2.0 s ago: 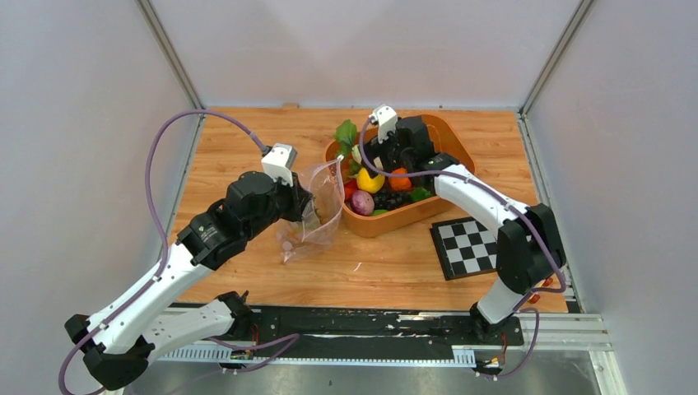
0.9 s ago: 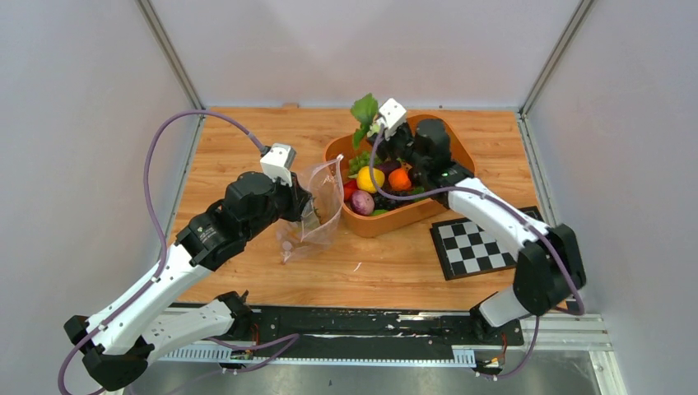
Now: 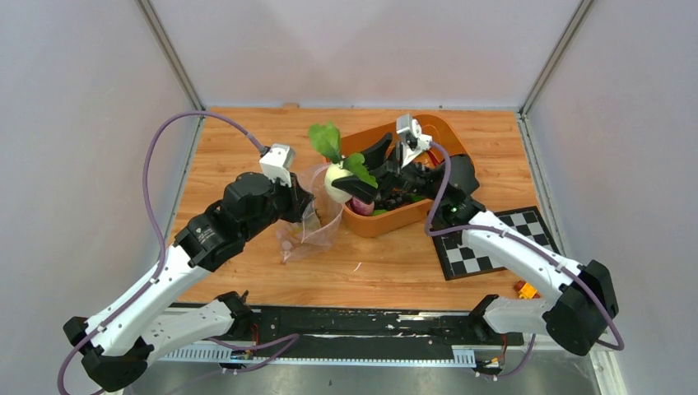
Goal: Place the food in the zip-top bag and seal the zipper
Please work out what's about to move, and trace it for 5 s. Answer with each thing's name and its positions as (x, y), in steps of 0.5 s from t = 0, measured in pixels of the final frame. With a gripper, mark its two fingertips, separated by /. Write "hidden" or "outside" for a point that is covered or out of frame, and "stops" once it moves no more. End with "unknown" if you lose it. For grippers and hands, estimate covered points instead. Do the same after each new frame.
white radish with green leaves: (338, 168) (324, 180) (323, 202) (320, 225) stops
yellow lemon: hidden hidden hidden hidden hidden (370, 180) (371, 181) (372, 181) (373, 175) (367, 171) (350, 185)
robot's right gripper: (334, 178)/(336, 162) (320, 187)/(322, 174) (322, 201)/(327, 181) (329, 207)/(331, 193) (350, 179)/(368, 157) (358, 182)/(382, 174) (358, 177)/(383, 171) (360, 181)/(382, 175) (361, 173)/(384, 168) (359, 170)/(378, 161) (347, 189)/(358, 169)

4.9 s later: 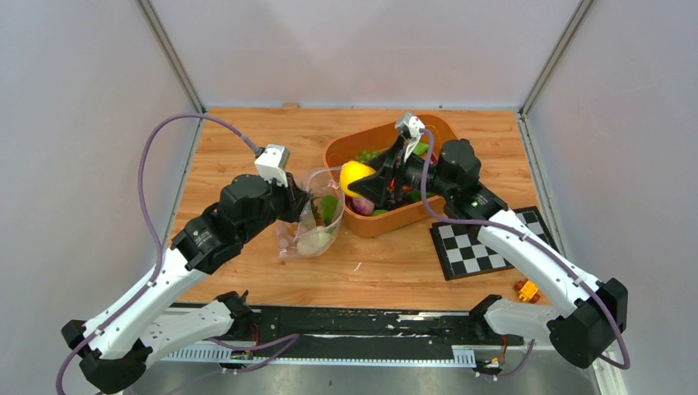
clear zip-top bag: (312, 214) (312, 214) (312, 214) (312, 216) (314, 215) (314, 215) (296, 208) (280, 213) (277, 220) (283, 220) (287, 221)
white radish with green leaves: (318, 229) (318, 230) (317, 231) (312, 233) (311, 234) (311, 234) (313, 230) (291, 238) (270, 248) stops
yellow lemon: (357, 179) (335, 198) (327, 201) (323, 226) (320, 227) (320, 227) (308, 223) (289, 230) (279, 241) (285, 241) (287, 242)
robot's left gripper: (309, 194)/(309, 194) (309, 194)/(309, 194) (308, 194)/(308, 194) (306, 194)/(306, 194) (303, 193)/(303, 193) (302, 193)/(302, 193) (285, 192)/(285, 192) (255, 193)/(255, 193) (263, 195)/(263, 195) (271, 194)/(271, 194) (277, 195)/(277, 195)
robot's right gripper: (349, 185)/(360, 167) (324, 208)/(333, 182) (320, 213)/(332, 187) (315, 217)/(327, 185) (329, 196)/(350, 168) (333, 200)/(348, 186) (332, 195)/(332, 194) (286, 192)/(286, 192) (297, 194)/(308, 183) (331, 175)/(353, 156) (360, 170)/(387, 169)

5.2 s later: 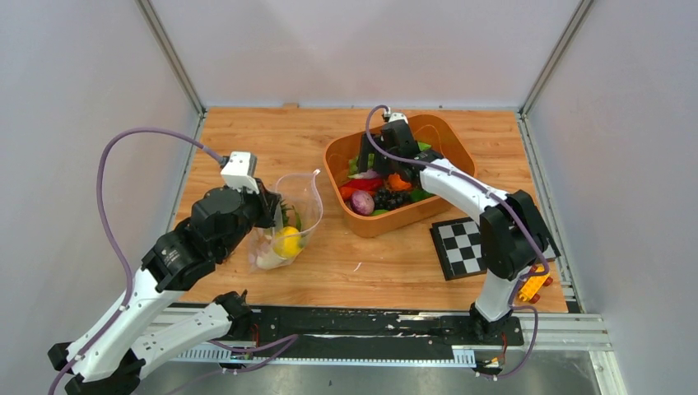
green grape bunch: (361, 165) (361, 165) (363, 167) (367, 169) (368, 163) (367, 157) (354, 163) (330, 181) (313, 199) (309, 211) (306, 223)
robot's right gripper: (359, 164)/(385, 165) (354, 159)/(375, 163) (365, 166)/(368, 166) (371, 169)/(371, 169) (373, 160)/(373, 160) (375, 146)/(376, 146) (356, 159)/(356, 158) (333, 176)/(333, 176) (315, 190)/(315, 190) (304, 198)/(307, 193) (305, 200)/(315, 183)

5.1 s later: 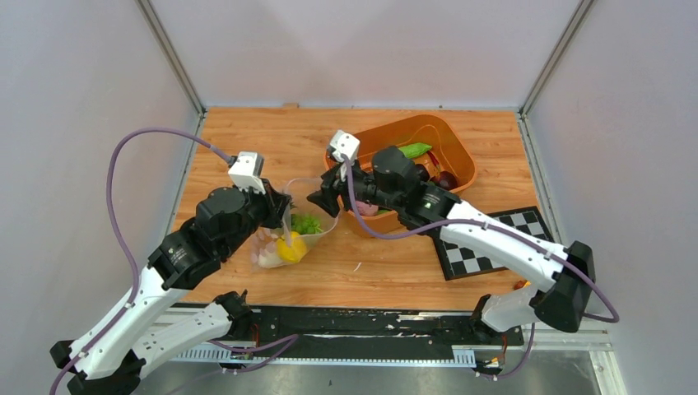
dark grape bunch: hidden (394, 200) (394, 200) (393, 199) (391, 196) (387, 195) (382, 197) (381, 197) (379, 191) (374, 177) (372, 169)
purple onion: (365, 204) (365, 204) (365, 204) (363, 202) (358, 197) (353, 193) stops
long red pepper: hidden (360, 190) (360, 190) (360, 187) (359, 179) stops
robot's right gripper: (308, 197)/(320, 179) (360, 154)/(386, 145) (374, 181)/(397, 173) (376, 198)/(399, 189) (379, 192)/(386, 191) (372, 178)/(383, 176) (369, 168)/(386, 163) (373, 195)/(388, 191) (377, 191)/(378, 191) (375, 164)/(376, 163) (374, 159)/(375, 159)

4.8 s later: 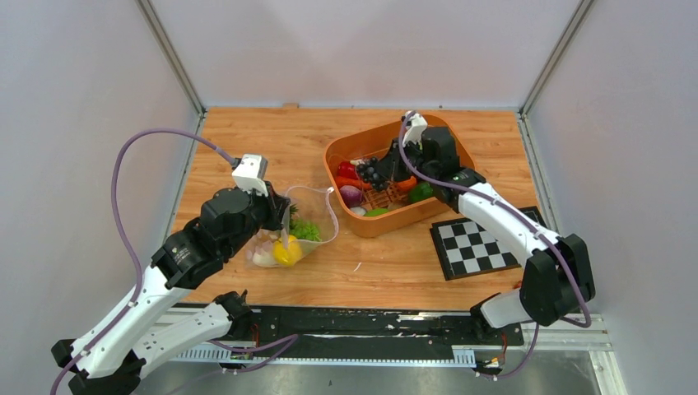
dark grape bunch: (373, 172) (370, 164) (357, 177) (327, 201) (319, 208) (314, 204) (311, 210) (309, 216) (310, 223) stops
robot's right gripper: (374, 167)/(375, 167) (371, 156)/(371, 156) (358, 170)/(359, 170) (327, 193)/(327, 192) (317, 202)/(318, 201) (314, 199)/(315, 198) (305, 204)/(306, 203) (300, 212)/(304, 205) (298, 213)/(304, 203) (322, 192)/(333, 176) (372, 158)/(394, 150)

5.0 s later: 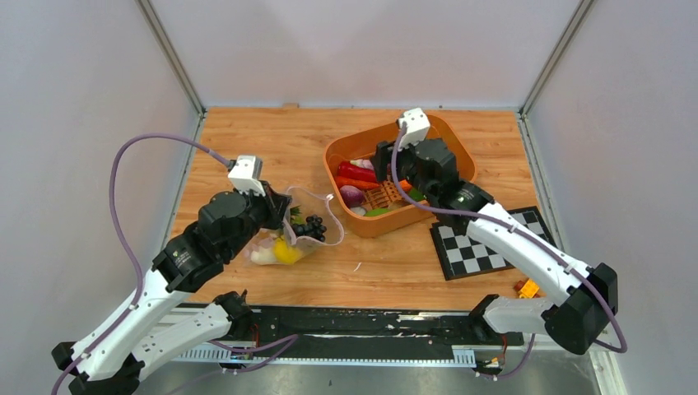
slender purple eggplant: (376, 166) (376, 166) (376, 166) (376, 166) (372, 169) (374, 168) (376, 165) (359, 186) (330, 210) (316, 216) (313, 214)
small orange fruit: (405, 180) (405, 180) (404, 180) (402, 182) (393, 189) (380, 193) (374, 195) hidden hidden hidden hidden
robot's right gripper: (371, 158)/(393, 150) (379, 164)/(403, 162) (367, 168)/(386, 154) (367, 170)/(378, 155) (368, 170)/(374, 163) (368, 166)/(375, 160) (365, 166)/(372, 159) (349, 183)/(351, 172) (317, 217)/(315, 204) (306, 219)/(304, 208) (309, 219)/(310, 203)

